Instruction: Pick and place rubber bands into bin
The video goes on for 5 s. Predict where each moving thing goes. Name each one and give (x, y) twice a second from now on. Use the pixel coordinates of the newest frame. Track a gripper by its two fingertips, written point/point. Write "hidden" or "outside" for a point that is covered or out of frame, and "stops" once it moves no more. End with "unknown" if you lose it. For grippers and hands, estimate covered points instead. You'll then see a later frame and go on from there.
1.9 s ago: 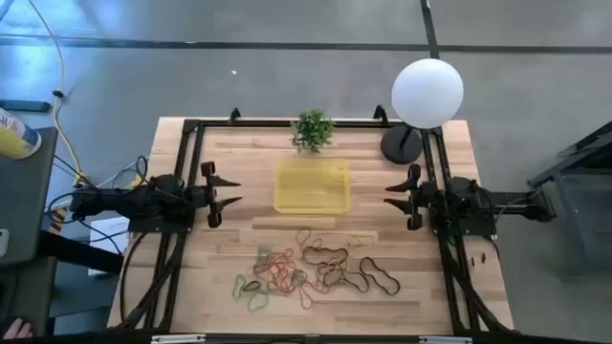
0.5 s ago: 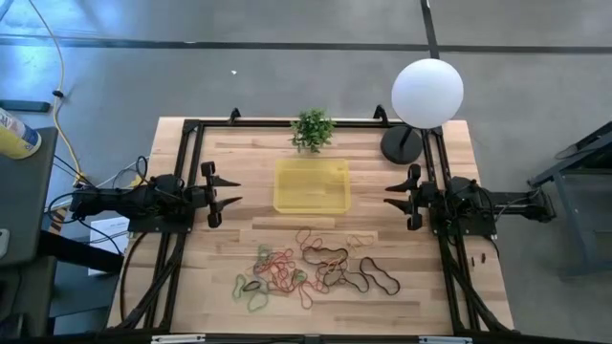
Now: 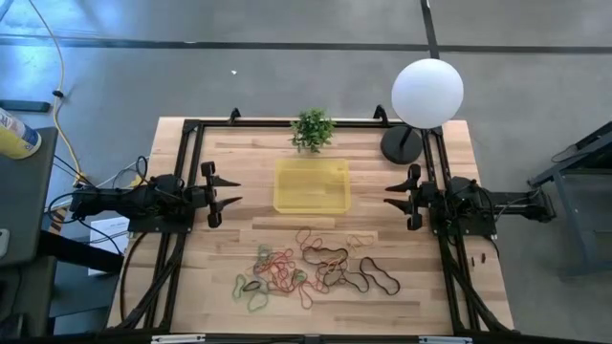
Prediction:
long black rubber band: (380, 276) (380, 276) (380, 276) (380, 276) (380, 276) (380, 276) (380, 276) (380, 276) (379, 275) hidden (341, 207)
robot's left gripper: (241, 187)/(243, 197) (241, 187)/(242, 198) (241, 192)/(241, 204) (242, 193)/(242, 205) (246, 200)/(245, 211) (250, 207)/(248, 217) stops
robot's right gripper: (384, 199)/(384, 190) (391, 193)/(389, 185) (396, 174)/(396, 167) (376, 204)/(375, 195) (367, 242)/(367, 233) (372, 266)/(374, 258) (373, 266)/(376, 258) (372, 268)/(375, 260) (372, 260)/(373, 259) (364, 239)/(364, 239) (334, 179)/(334, 179)

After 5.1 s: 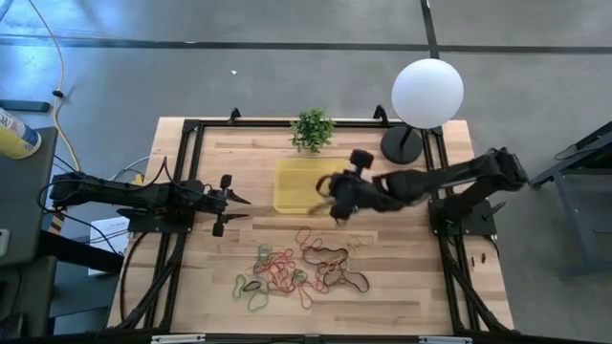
long black rubber band: (341, 207) (331, 185) (322, 181) (321, 186) stops
robot's left gripper: (251, 205)/(249, 215) (251, 205)/(249, 215) (251, 203)/(250, 213) (251, 203)/(250, 213) (244, 233)/(237, 243) (244, 257)/(238, 266) (255, 273)/(249, 283) (252, 275)/(248, 286) (254, 278)/(251, 288) (252, 281)/(252, 282) (250, 274)/(250, 274)
robot's right gripper: (332, 175)/(332, 175) (328, 166)/(328, 166) (317, 173)/(317, 173) (317, 181)/(318, 176) (318, 192)/(319, 177) (339, 213)/(340, 201) (354, 232)/(357, 219) (358, 242)/(361, 229) stops

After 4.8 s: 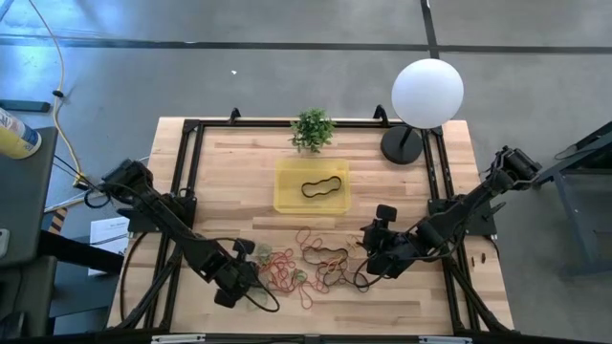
small black rubber band: (251, 286) hidden hidden hidden hidden hidden hidden (292, 216) hidden (295, 198) (295, 198)
robot's left gripper: (249, 276)/(249, 276) (250, 277)/(248, 281) (252, 275)/(248, 283) (251, 277)/(249, 281) (251, 278)/(251, 278) (254, 275)/(254, 275) (266, 254)/(266, 254) (292, 208)/(292, 208) (296, 193)/(296, 193) (302, 185)/(299, 196) (289, 200)/(285, 211)
robot's right gripper: (357, 242)/(359, 231) (356, 242)/(358, 232) (355, 243)/(357, 233) (355, 244)/(357, 233) (356, 245)/(357, 235) (356, 245)/(357, 235) (356, 245)/(357, 235) (355, 244)/(357, 235) (355, 244)/(356, 235) (355, 245)/(357, 236) (347, 259)/(347, 250)

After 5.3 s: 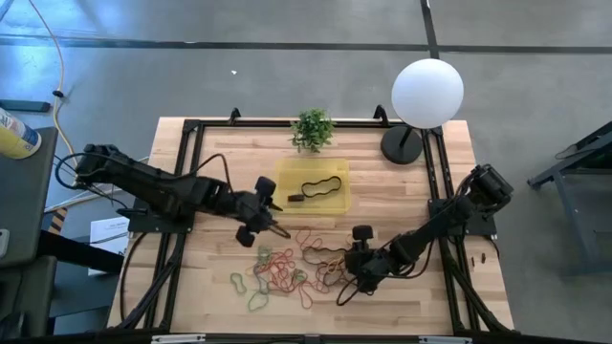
wavy black rubber band: (325, 256) (326, 257) (330, 255) (338, 249) (343, 233) (330, 194) (323, 189) (326, 193) stops
robot's left gripper: (282, 210)/(278, 220) (275, 210)/(272, 221) (272, 209)/(269, 219) (272, 208)/(269, 218) (272, 207)/(269, 217) (271, 214)/(267, 224) (267, 225)/(263, 235) (268, 225)/(265, 236) (292, 250)/(286, 259) (297, 265)/(290, 272) (301, 241)/(295, 249)
robot's right gripper: (347, 262)/(346, 253) (345, 260)/(344, 256) (346, 254)/(346, 254) (344, 248)/(344, 248) (341, 225)/(341, 225) (329, 183)/(329, 183) (323, 179)/(323, 179) (323, 188)/(325, 178) (337, 222)/(336, 209) (348, 249)/(348, 238) (345, 248)/(346, 238)

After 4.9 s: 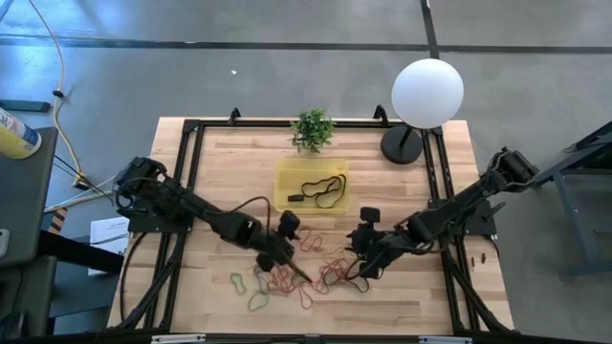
robot's left gripper: (300, 239)/(295, 248) (305, 239)/(299, 247) (303, 236)/(298, 244) (300, 238)/(298, 241) (304, 241)/(301, 244) (310, 243)/(303, 250) (312, 244)/(305, 250) (311, 241)/(305, 247) (305, 247)/(304, 247) (302, 244)/(302, 244) (302, 241)/(302, 241)

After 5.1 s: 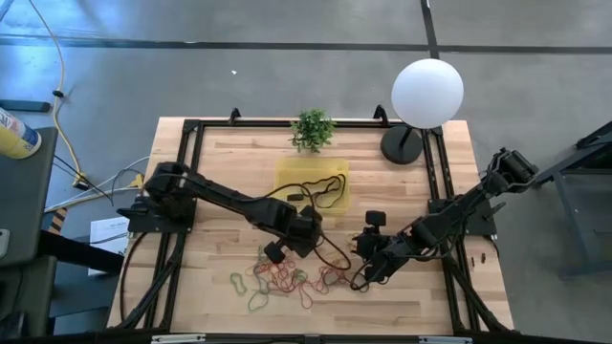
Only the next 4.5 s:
red rubber band: (310, 240) (303, 229) (299, 200) (297, 177) (299, 181) (305, 185) stops
robot's left gripper: (302, 241)/(302, 241) (304, 219)/(304, 219) (301, 185)/(301, 185) (296, 177)/(296, 177) (297, 179)/(295, 182) (295, 189)/(289, 200) (271, 220)/(264, 232) (251, 230)/(247, 242) stops
robot's right gripper: (352, 250)/(352, 241) (352, 250)/(352, 241) (351, 250)/(351, 240) (351, 250)/(351, 240) (351, 249)/(352, 240) (359, 249)/(360, 240) (359, 241)/(361, 232) (356, 243)/(358, 235) (357, 241)/(357, 241) (358, 237)/(358, 237)

